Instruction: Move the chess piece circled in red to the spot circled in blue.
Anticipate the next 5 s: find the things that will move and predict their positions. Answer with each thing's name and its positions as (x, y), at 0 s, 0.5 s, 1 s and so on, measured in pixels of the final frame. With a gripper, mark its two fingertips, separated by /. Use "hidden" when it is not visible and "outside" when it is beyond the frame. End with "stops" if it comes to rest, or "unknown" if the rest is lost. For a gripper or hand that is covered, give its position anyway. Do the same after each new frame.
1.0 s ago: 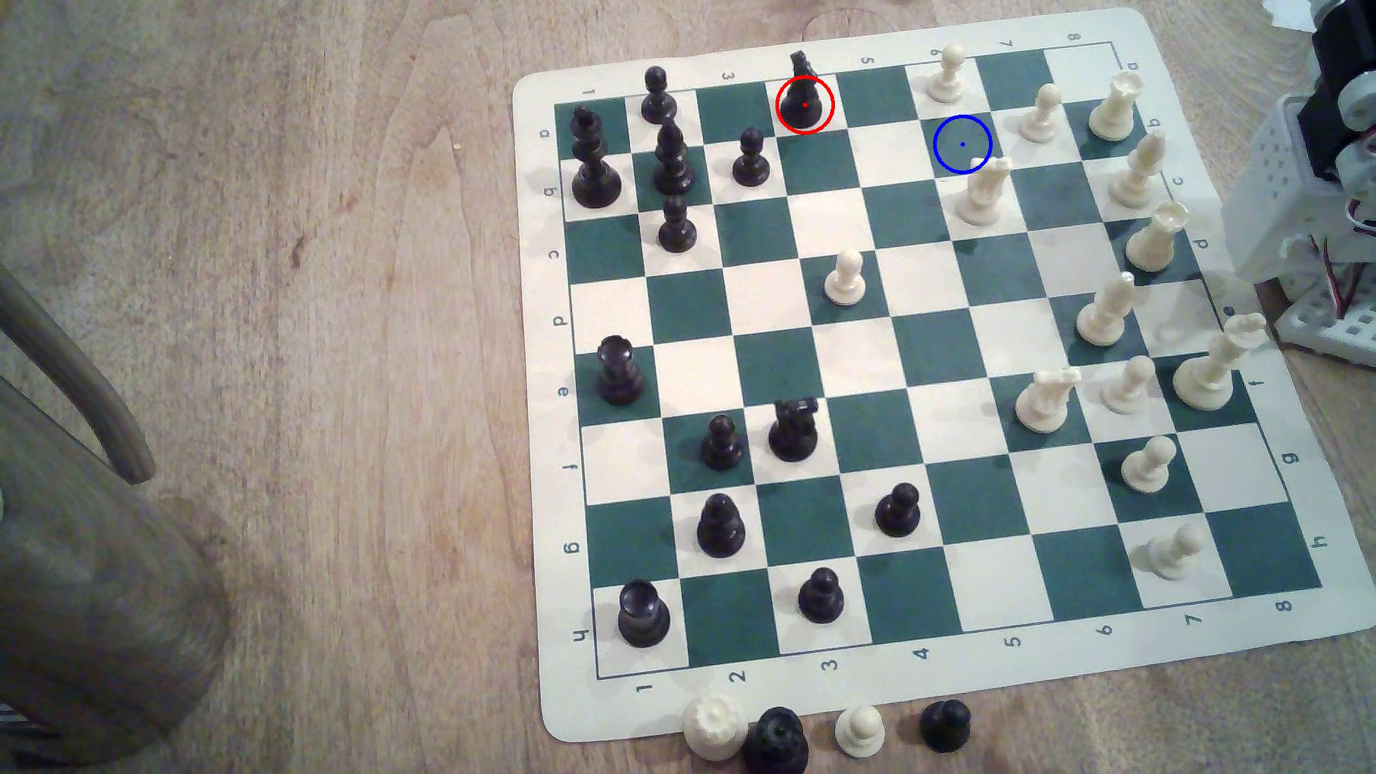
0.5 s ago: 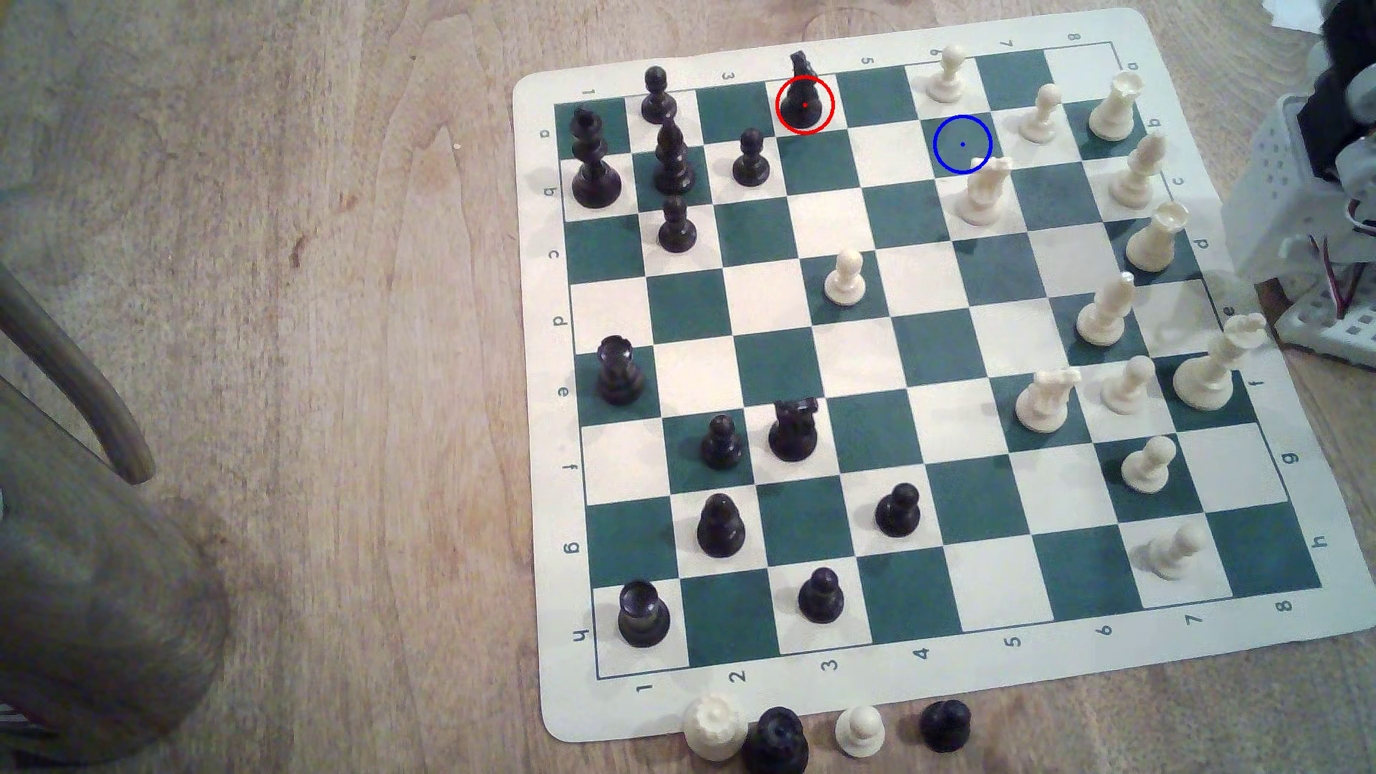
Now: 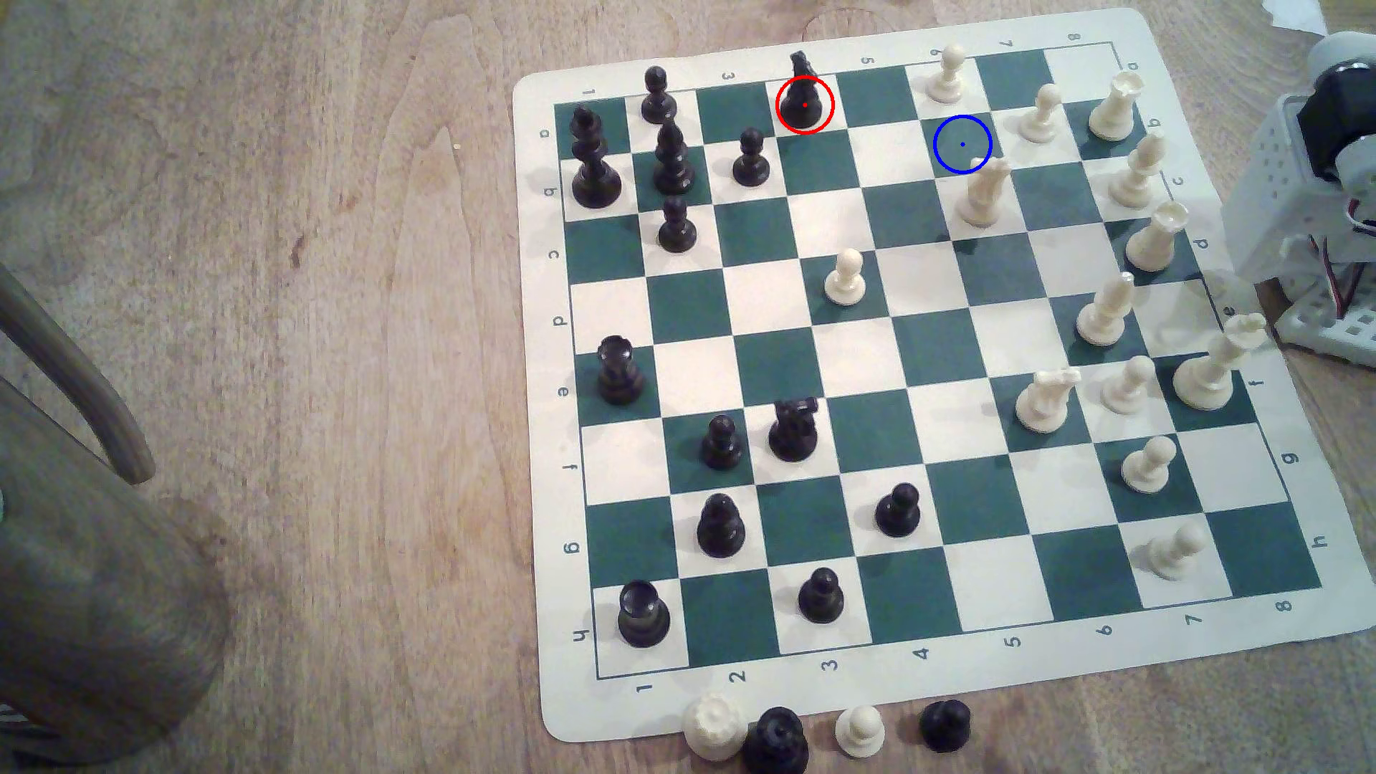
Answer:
black chess knight: (802, 90) (802, 90) (802, 90) (802, 90) (802, 90) (802, 90) (802, 90) (802, 90) (802, 90) (811, 86) (899, 32)
gripper: outside outside outside outside outside (801, 34)/(782, 54) (812, 53)/(793, 73) (808, 73)/(791, 92) (801, 85)/(797, 89) (811, 79)/(808, 82) (902, 24)/(899, 28)

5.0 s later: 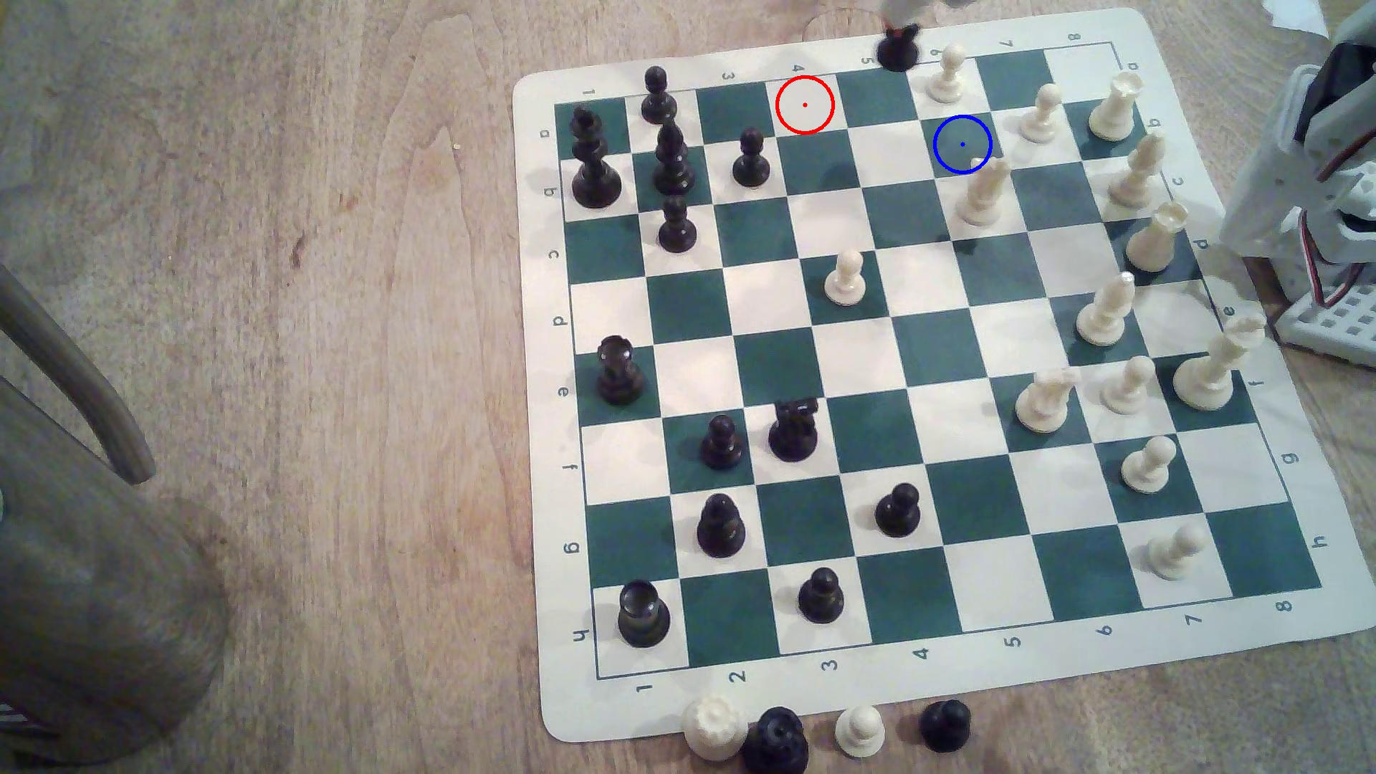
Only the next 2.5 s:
black chess knight: (899, 32) (980, 110) (967, 125) stops
gripper: (902, 24)/(899, 28) (968, 93)/(965, 97) (953, 102)/(950, 105) (955, 105)/(952, 108) (960, 115)/(947, 134) (995, 98)/(975, 128)

